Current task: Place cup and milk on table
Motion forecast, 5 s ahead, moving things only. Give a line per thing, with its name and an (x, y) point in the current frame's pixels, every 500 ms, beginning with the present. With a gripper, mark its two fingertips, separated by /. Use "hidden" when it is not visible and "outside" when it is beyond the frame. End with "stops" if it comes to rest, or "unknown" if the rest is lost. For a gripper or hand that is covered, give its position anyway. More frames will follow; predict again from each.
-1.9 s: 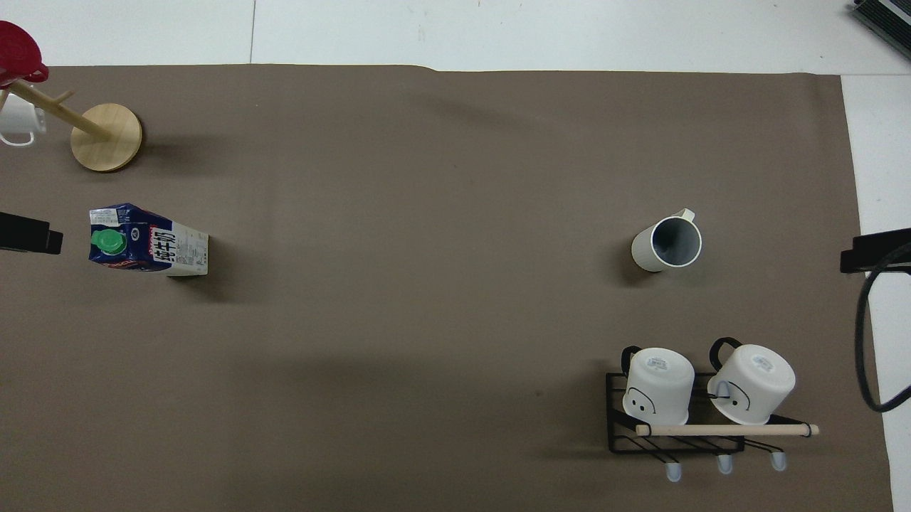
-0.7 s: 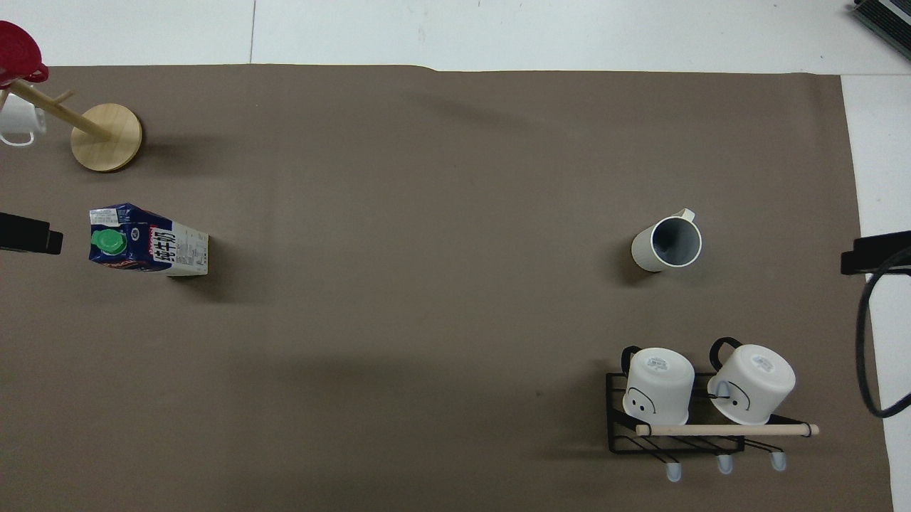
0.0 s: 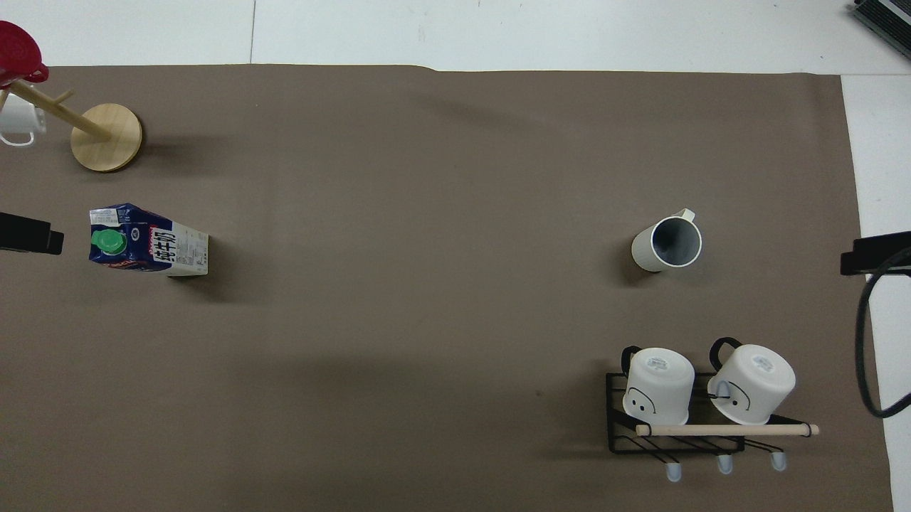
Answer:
robot's left gripper: (50, 241)/outside (50, 241)/outside (49, 240)/outside (91, 237)/(11, 232) (108, 226)/(38, 227) (128, 231)/(62, 232) stops
robot's right gripper: outside/(850, 263) outside/(834, 256) (827, 235)/(753, 229) (720, 210)/(658, 208) (687, 238)/(632, 236) (678, 248)/(625, 248) (664, 252)/(631, 252) (650, 243)/(647, 243) (637, 241)/(634, 242) (548, 272)/(545, 273) (486, 305)/(484, 307)

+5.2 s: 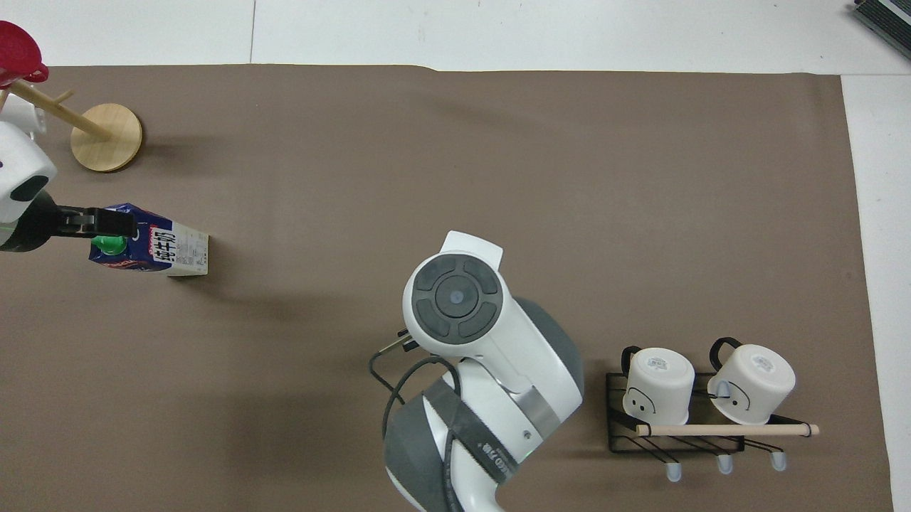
blue milk carton: (148, 240) (148, 240) (148, 240) (148, 239) (149, 236) (191, 235) (283, 245) (347, 265) (368, 287) (376, 299) (376, 299)
robot's left gripper: (128, 227)/(61, 227) (134, 224)/(68, 224) (147, 222)/(85, 222) (136, 220)/(106, 220) (133, 218)/(108, 218) (169, 214)/(143, 215) (285, 224)/(260, 226) (353, 246)/(328, 247) (370, 272)/(346, 272) (387, 281)/(350, 281) (363, 270)/(298, 271)
robot's right gripper: (449, 322)/(447, 324) (413, 338)/(411, 339) (428, 340)/(426, 341) (431, 340)/(430, 341) (444, 326)/(416, 348) (490, 307)/(435, 336) (593, 279)/(526, 298) (734, 246)/(657, 251) (851, 246)/(763, 241) outside/(836, 242) outside/(839, 250)

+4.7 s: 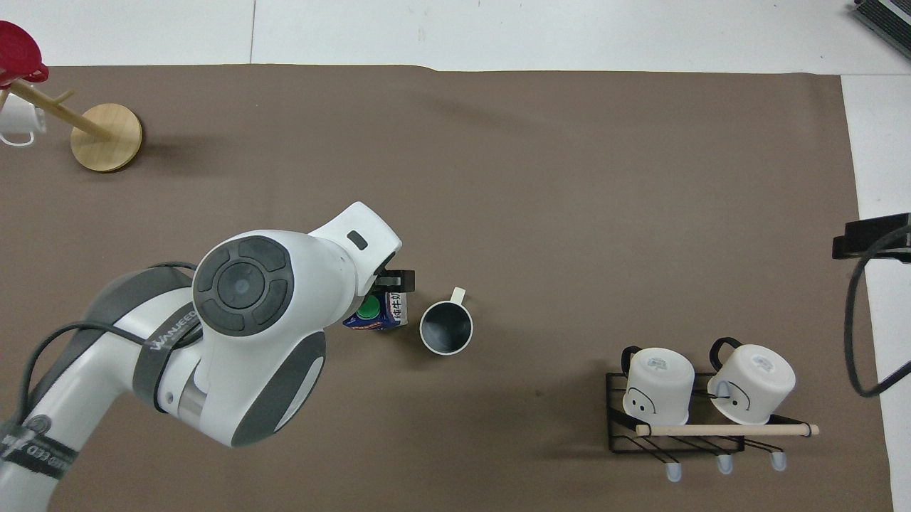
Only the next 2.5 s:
robot's left gripper: (393, 278)/(338, 278) (306, 267)/(237, 266) (114, 246)/(28, 235) (75, 220)/outside (85, 226)/outside (78, 232)/outside
robot's right gripper: outside/(841, 247) outside/(836, 252) outside/(853, 257) outside/(841, 264) stops

